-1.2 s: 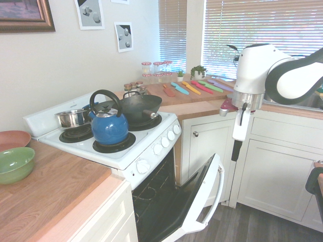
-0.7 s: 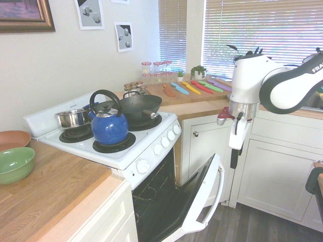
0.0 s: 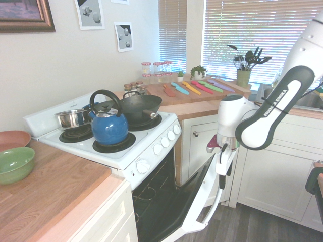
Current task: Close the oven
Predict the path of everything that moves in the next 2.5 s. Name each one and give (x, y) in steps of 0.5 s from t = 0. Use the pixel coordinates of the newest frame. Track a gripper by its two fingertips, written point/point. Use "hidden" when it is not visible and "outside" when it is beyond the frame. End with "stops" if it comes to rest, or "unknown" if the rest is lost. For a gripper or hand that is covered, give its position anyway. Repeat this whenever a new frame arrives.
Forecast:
white oven door: (184, 207) (184, 207) (184, 207) (180, 207) (173, 206) (164, 204)
robot gripper: (222, 189)/(228, 176) (217, 195)/(223, 182) (211, 202)/(218, 188) (204, 204)/(211, 191) (191, 203)/(198, 189) (171, 196)/(179, 183)

